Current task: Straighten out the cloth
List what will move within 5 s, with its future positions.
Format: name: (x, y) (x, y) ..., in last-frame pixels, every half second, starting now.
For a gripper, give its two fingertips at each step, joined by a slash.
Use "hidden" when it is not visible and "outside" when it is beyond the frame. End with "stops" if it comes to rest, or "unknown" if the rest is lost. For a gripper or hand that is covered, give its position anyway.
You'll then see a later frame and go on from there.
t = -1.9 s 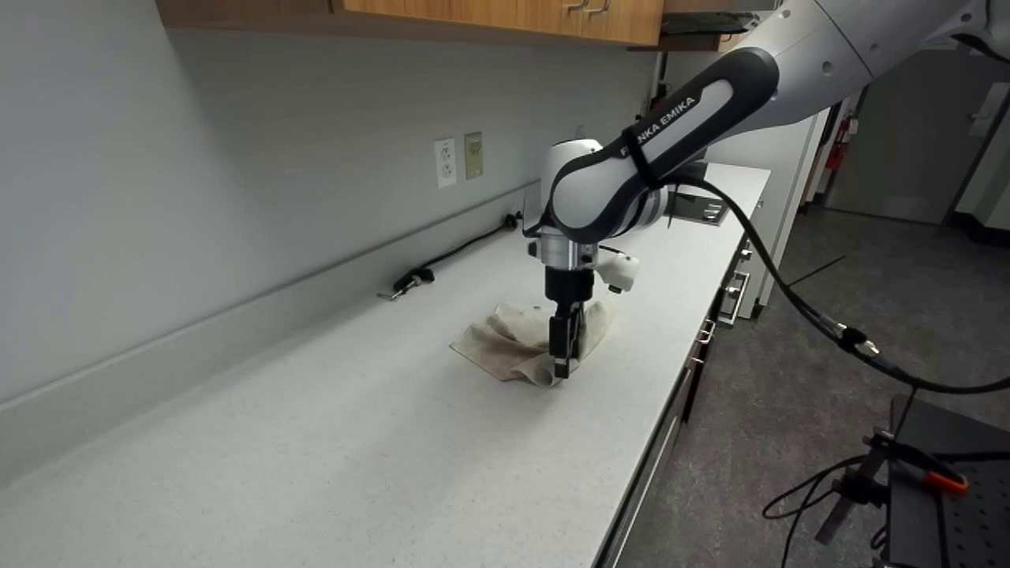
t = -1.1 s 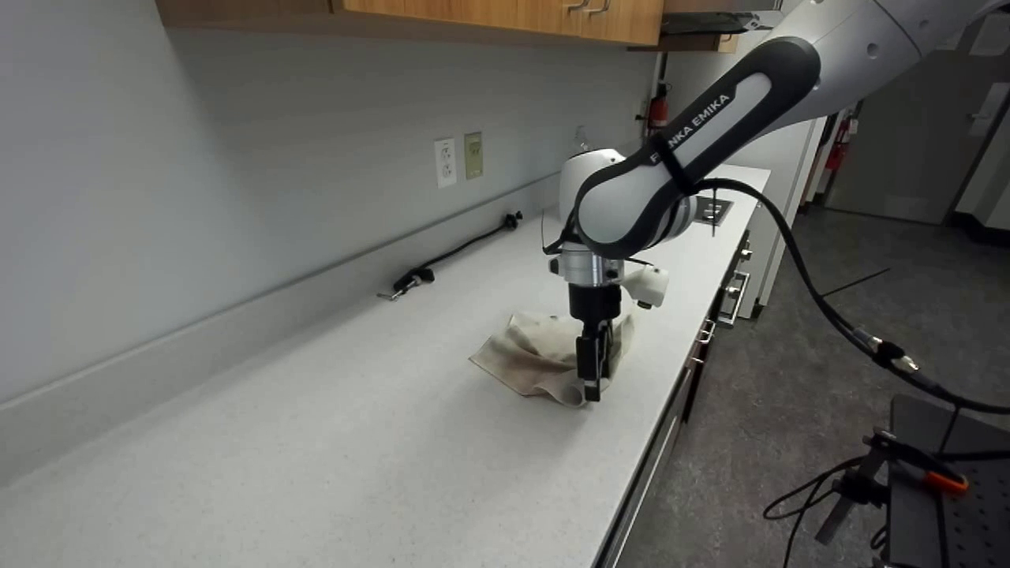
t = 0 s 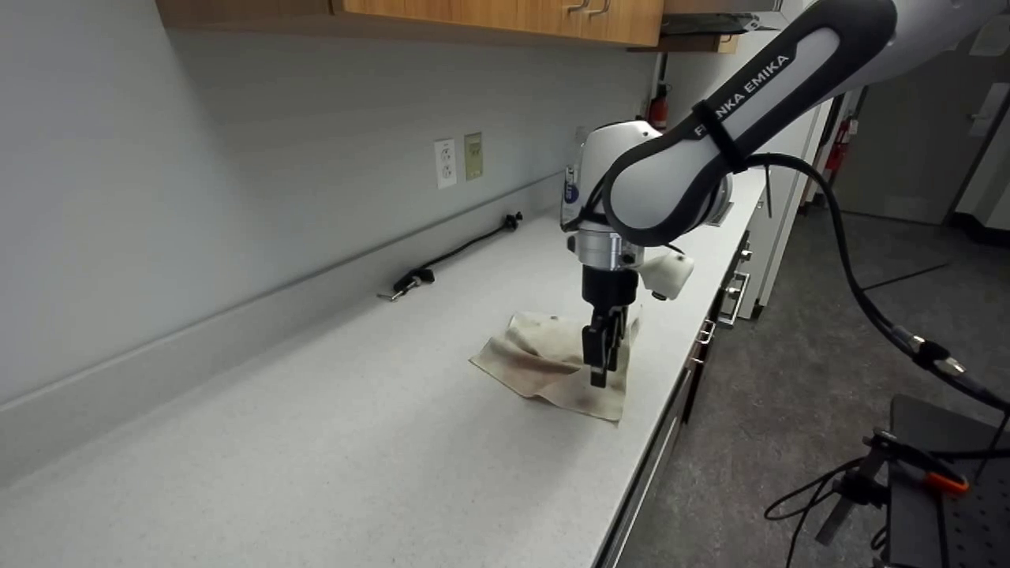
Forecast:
gripper: (610, 368)/(600, 384) (599, 387)/(599, 388) (607, 401)/(607, 401) (601, 416)/(601, 417) (601, 429)/(601, 429) (605, 429)/(605, 430) (609, 412)/(608, 412) (587, 348)/(586, 348) (565, 308)/(565, 308) (545, 309)/(544, 309) (534, 314)/(533, 314)

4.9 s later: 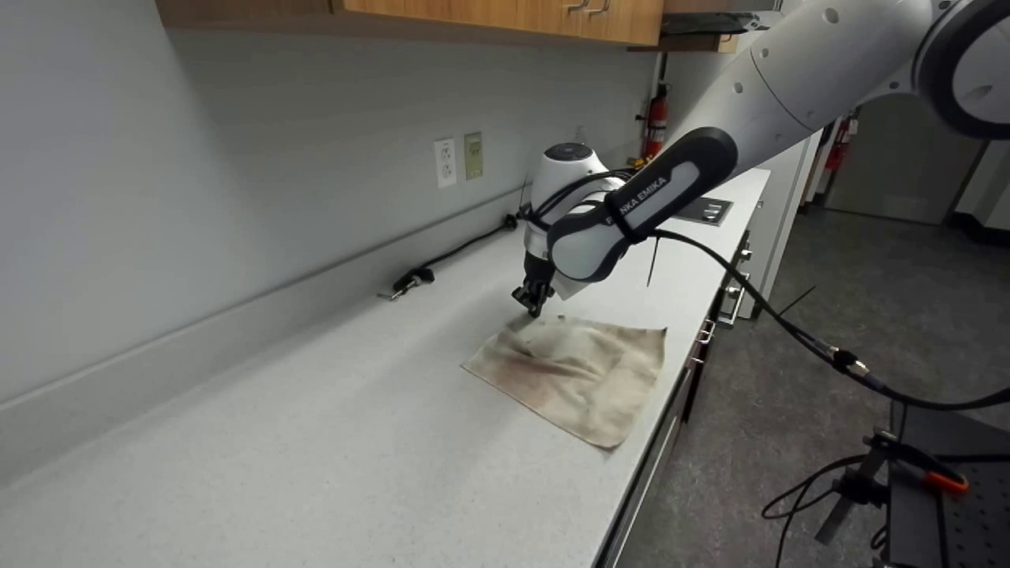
gripper: (535, 314)/(535, 314) (536, 308)/(536, 308) (551, 298)/(551, 298) (553, 295)/(553, 296) (546, 268)/(545, 268) (539, 244)/(539, 244) (561, 245)/(560, 245) (584, 253)/(578, 255) (605, 241)/(576, 250) (626, 228)/(587, 240) (637, 227)/(598, 240)

